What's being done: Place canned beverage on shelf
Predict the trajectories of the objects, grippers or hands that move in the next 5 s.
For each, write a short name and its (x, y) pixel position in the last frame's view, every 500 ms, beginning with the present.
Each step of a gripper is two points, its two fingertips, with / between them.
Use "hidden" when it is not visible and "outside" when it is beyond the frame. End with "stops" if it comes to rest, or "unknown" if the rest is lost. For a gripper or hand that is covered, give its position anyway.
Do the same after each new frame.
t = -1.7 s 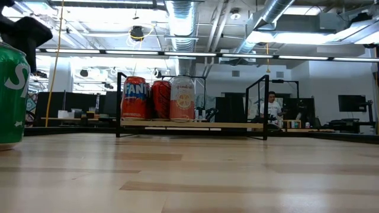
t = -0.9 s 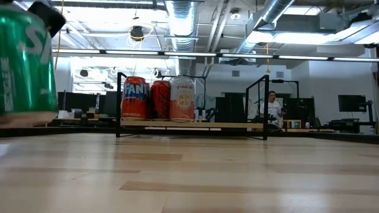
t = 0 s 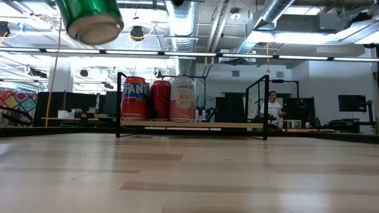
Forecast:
green Sprite can: (87, 4) (89, 32) (92, 18) (103, 2) (117, 2) (127, 2) (133, 3) (135, 3) (143, 6) (181, 21) (210, 39)
orange Fanta can: hidden (1, 121) (3, 122) (6, 123) (16, 123) (31, 123) (54, 124) (81, 124) (106, 125) (122, 125) (136, 125)
robot's left gripper: outside (100, 22)/(43, 12) outside outside outside outside outside outside outside outside outside
robot's right gripper: outside outside outside outside outside outside outside outside outside/(114, 4) outside/(149, 8) (197, 38)/(204, 47)

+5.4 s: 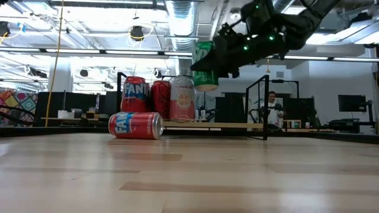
green Sprite can: (205, 66) (214, 82) (213, 91) (213, 100) stops
robot's right gripper: (192, 67)/(199, 73) (202, 82)/(207, 88) (198, 97)/(204, 103) (198, 97)/(207, 104) (199, 91)/(208, 98) (208, 71)/(216, 78) (225, 74)/(227, 75) (226, 70)/(226, 70) (220, 74)/(220, 74) (219, 85)/(219, 85) (219, 93)/(219, 93)

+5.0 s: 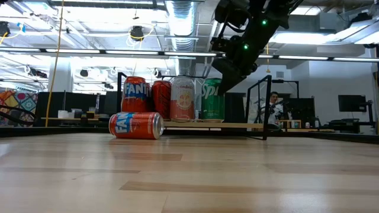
robot's left gripper: outside outside outside outside outside outside (104, 4)/(88, 6) (126, 11)/(111, 9) (129, 46)/(114, 45) (113, 42)/(98, 31) (100, 40)/(87, 25)
robot's right gripper: (219, 93)/(219, 93) (214, 93)/(214, 93) (228, 96)/(228, 96) (223, 95)/(223, 95) (223, 96)/(223, 96) (216, 55)/(216, 55) (221, 7)/(222, 14) (225, 0)/(226, 8) (232, 6)/(232, 14) (182, 33)/(189, 36) (145, 59)/(157, 60)

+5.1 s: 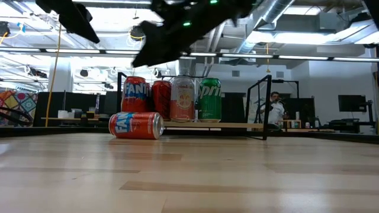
orange Fanta can: (136, 125) (136, 125) (136, 125) (136, 126) (135, 126) (133, 126) (131, 108) (139, 45) (139, 2) hidden hidden
robot's left gripper: (99, 41)/(86, 27) (96, 45)/(82, 32) (95, 46)/(80, 34) (95, 46)/(80, 34) (96, 46)/(82, 35) (96, 46)/(82, 35) (97, 45)/(86, 35) (95, 10)/outside outside outside outside
robot's right gripper: (135, 64)/(148, 64) (131, 86)/(142, 83) (131, 107)/(143, 101) (133, 111)/(145, 104) (134, 111)/(147, 106) (133, 127)/(145, 119) (125, 121)/(139, 113) (135, 43)/(154, 39) outside outside outside

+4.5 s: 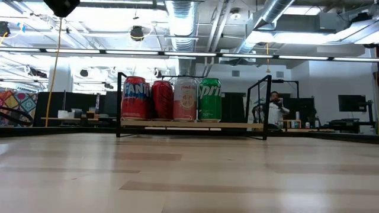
orange Fanta can: hidden hidden hidden hidden (127, 1) (119, 16) (109, 35) (104, 39) (99, 44) (104, 34) (111, 32)
robot's left gripper: outside outside outside outside outside (117, 4)/outside (110, 41)/(91, 16) (90, 38)/(54, 16) (106, 44)/(67, 31) (112, 34)/(74, 18) (119, 30)/(84, 14)
robot's right gripper: outside outside outside outside outside outside outside (96, 4)/(118, 20) (91, 8)/(113, 28) (93, 9)/(114, 30) (93, 11)/(119, 32)

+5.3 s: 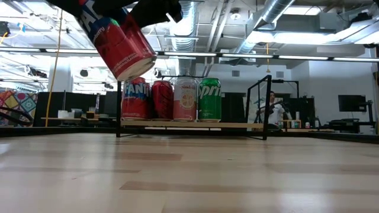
orange Fanta can: (114, 31) (113, 25) (117, 21) (167, 24) (217, 27) (219, 30) (217, 68) (214, 92) (213, 98) (215, 102) (215, 102)
robot's left gripper: (121, 28)/(87, 10) (123, 22)/(87, 1) (124, 18)/outside (115, 6)/outside outside outside outside outside outside stops
robot's right gripper: (101, 18)/(121, 32) (103, 11)/(119, 21) (111, 4)/(130, 15) (155, 43)/(173, 47) (209, 14)/(222, 17) (217, 19)/(226, 26) (215, 57)/(223, 61) (211, 82)/(218, 86) (210, 86)/(217, 90) (211, 92)/(219, 95) (210, 94)/(219, 98)

